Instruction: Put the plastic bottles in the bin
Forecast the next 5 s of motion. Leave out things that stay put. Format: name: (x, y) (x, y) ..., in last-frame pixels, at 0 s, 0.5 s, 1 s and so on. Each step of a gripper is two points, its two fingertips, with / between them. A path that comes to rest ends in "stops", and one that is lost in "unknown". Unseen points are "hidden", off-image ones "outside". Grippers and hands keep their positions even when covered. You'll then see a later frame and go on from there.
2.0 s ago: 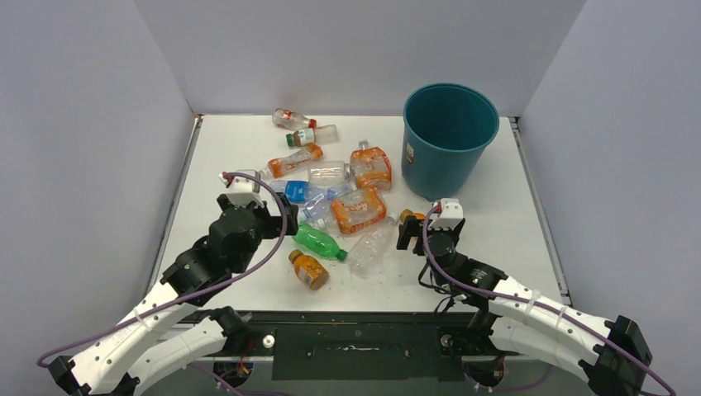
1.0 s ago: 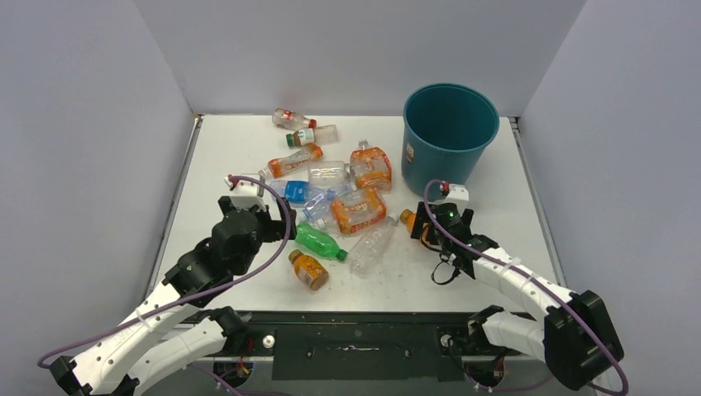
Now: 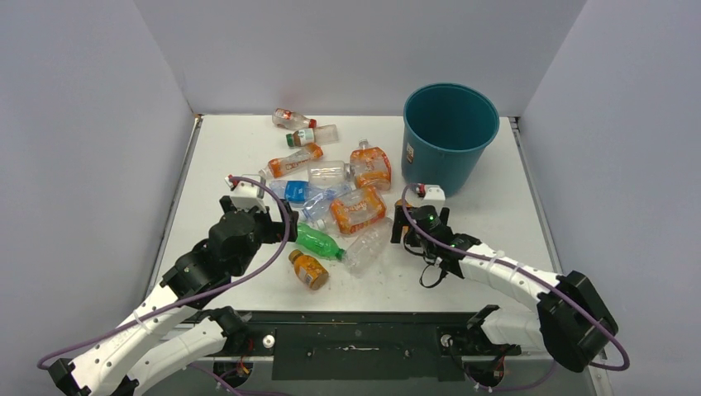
clear bottle with blue cap: (368, 246) (368, 245) (368, 244) (368, 243) (368, 243) (368, 242) (368, 241) (362, 223) (339, 210) (332, 211) (333, 213)
small plain orange bottle: (409, 219) (406, 212) (403, 205) (405, 202) (406, 200) (406, 200) (406, 200) (406, 200) (406, 200) (406, 200) hidden
robot's left gripper: (260, 209)/(296, 212) (263, 209)/(299, 213) (264, 209)/(300, 214) (306, 224)/(336, 240) (345, 240)/(370, 262) (347, 246)/(368, 264) (354, 253)/(365, 261) (349, 240)/(362, 249) (326, 223)/(336, 237) stops
robot's right gripper: (395, 229)/(425, 229) (406, 219)/(435, 221) (401, 224)/(430, 224) (383, 231)/(410, 236) (406, 228)/(434, 237) (409, 230)/(437, 239) (413, 230)/(442, 238) (413, 211)/(444, 214) (368, 172)/(395, 166) (348, 168)/(370, 153) (319, 178)/(349, 153)

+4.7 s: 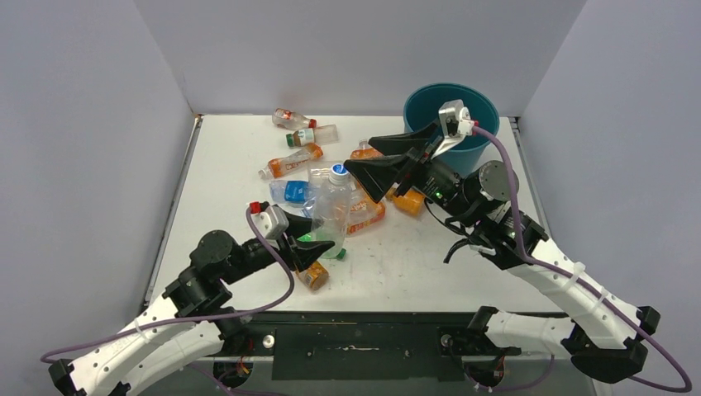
clear bottle with blue cap: (332, 212) (333, 213) (336, 213) (336, 213) (342, 213) (375, 181) (419, 119) (446, 104) hidden hidden hidden
robot's left gripper: (325, 224)/(334, 239) (327, 224)/(336, 239) (328, 224)/(336, 239) (328, 224)/(336, 239) (325, 221)/(338, 242) (304, 207)/(328, 237) (286, 200)/(315, 223) (282, 198)/(313, 218) (282, 198)/(313, 217) stops
robot's right gripper: (345, 161)/(369, 139) (321, 184)/(348, 165) (335, 176)/(359, 161) (333, 175)/(354, 163) (336, 174)/(346, 168) (380, 140)/(394, 135) (413, 76)/(430, 75) (494, 48)/(506, 55) (446, 102)/(457, 105) (427, 116)/(446, 119) (415, 112)/(447, 116)

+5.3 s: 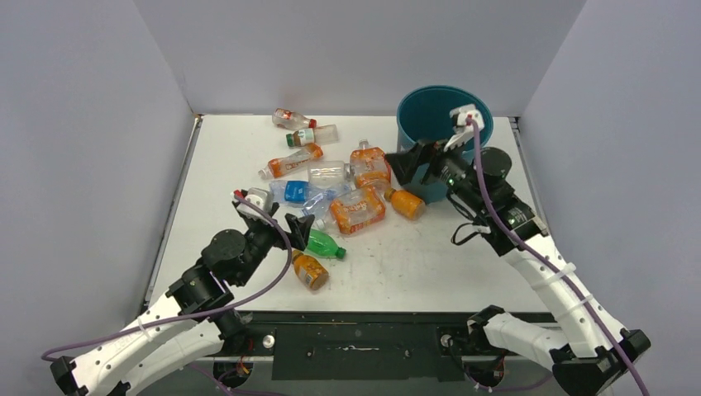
orange juice bottle with gold cap: (309, 270) (309, 270) (309, 270) (309, 270) (309, 268) (312, 247) (315, 226) (320, 220) (322, 223) (322, 224) (327, 222)
robot's left gripper: (278, 203)/(312, 214) (274, 250)/(303, 240) (289, 278)/(315, 264) (292, 279)/(315, 262) (300, 276)/(313, 267) (298, 257)/(312, 251) (297, 214)/(312, 224) (313, 211)/(325, 229) stops
robot's right gripper: (386, 155)/(416, 146) (348, 258)/(373, 241) (349, 267)/(377, 251) (352, 260)/(381, 246) (354, 262)/(384, 247) (351, 247)/(380, 233) (349, 220)/(374, 204) (331, 217)/(352, 198) (317, 220)/(341, 200) (317, 210)/(337, 194) (319, 208)/(329, 200)

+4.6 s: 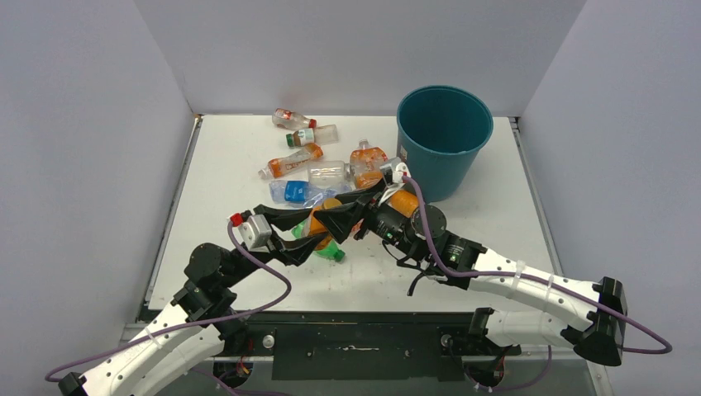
orange juice bottle with gold cap: (322, 224) (330, 222) (372, 177) (452, 140) (464, 137) (458, 137) (442, 138) (432, 139) stops
robot's left gripper: (315, 211)/(326, 229) (316, 212)/(327, 229) (302, 199)/(326, 229) (262, 190)/(297, 198) (256, 191)/(292, 196) (257, 191)/(293, 196) (258, 191)/(293, 196) (259, 191)/(295, 197) (273, 189)/(307, 193) (284, 251)/(307, 238) (289, 251)/(309, 233)
robot's right gripper: (316, 210)/(335, 195) (319, 208)/(330, 200) (358, 162)/(374, 155) (480, 108)/(496, 114) (467, 113)/(481, 120) (466, 120)/(479, 126) (460, 106)/(482, 117) (416, 93)/(446, 101) (370, 191)/(396, 183) (376, 224)/(400, 218) (371, 231)/(393, 225)

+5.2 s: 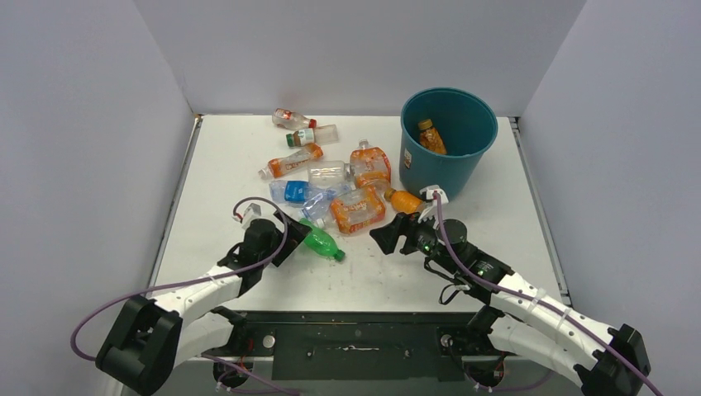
green bottle: (320, 241) (320, 240) (321, 239) (319, 241) (320, 241) (321, 240) (323, 231) (320, 210) (320, 198) (320, 191) (343, 179)
robot's left gripper: (292, 246)/(310, 228) (304, 234)/(311, 226) (292, 242)/(310, 225) (291, 242)/(314, 226) (301, 242)/(322, 229) (308, 240)/(319, 233) (311, 228)/(319, 221) (310, 209)/(311, 200) (312, 195)/(312, 186) (313, 195)/(313, 187) (307, 199)/(311, 184)
robot's right gripper: (371, 231)/(394, 225) (371, 232)/(393, 225) (370, 233)/(392, 226) (368, 236)/(390, 229) (371, 239)/(393, 232) (374, 242)/(396, 236) (371, 242)/(391, 235) (358, 229)/(373, 221) (342, 215)/(362, 211) (334, 210)/(350, 208) (341, 211)/(348, 209)

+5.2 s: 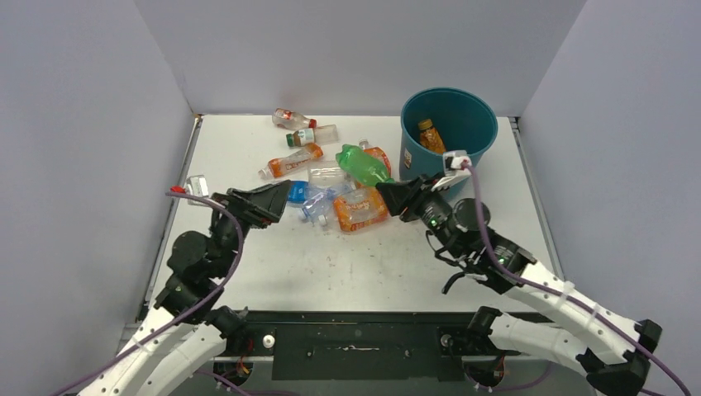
green bottle: (365, 167) (369, 194) (357, 213) (355, 215) (356, 216) (358, 217) (358, 214) stops
robot's left gripper: (274, 184)/(292, 180) (330, 190)/(343, 234) (355, 200)/(360, 244) (349, 207)/(354, 225) (352, 219)/(357, 238) (362, 213)/(370, 229) (360, 212)/(369, 228) stops
robot's right gripper: (378, 185)/(388, 183) (383, 203)/(393, 198) (371, 217)/(380, 210) (367, 220)/(375, 212) (364, 217)/(388, 191) (350, 182)/(377, 165) (357, 176)/(381, 166) (361, 179)/(378, 172) (359, 182)/(370, 177) (350, 193)/(374, 182) (357, 189)/(382, 179)

